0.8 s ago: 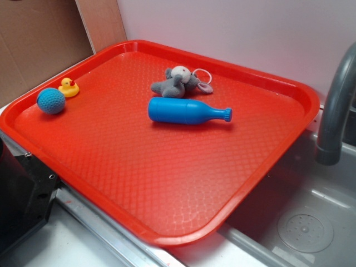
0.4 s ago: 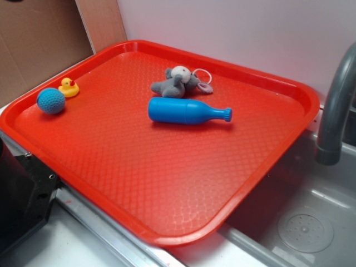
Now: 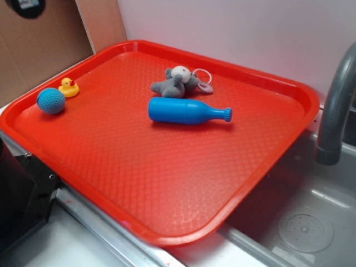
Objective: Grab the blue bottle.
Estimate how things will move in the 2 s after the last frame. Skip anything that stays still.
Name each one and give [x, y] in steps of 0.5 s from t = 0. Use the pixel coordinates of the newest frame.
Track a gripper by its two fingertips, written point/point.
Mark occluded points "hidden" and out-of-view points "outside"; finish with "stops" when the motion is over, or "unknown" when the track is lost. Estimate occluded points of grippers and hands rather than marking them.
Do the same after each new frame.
robot's right gripper: outside/[38, 11] [84, 29]/[97, 51] [142, 62]/[153, 95] [177, 95]/[186, 126] [195, 108]/[199, 134]

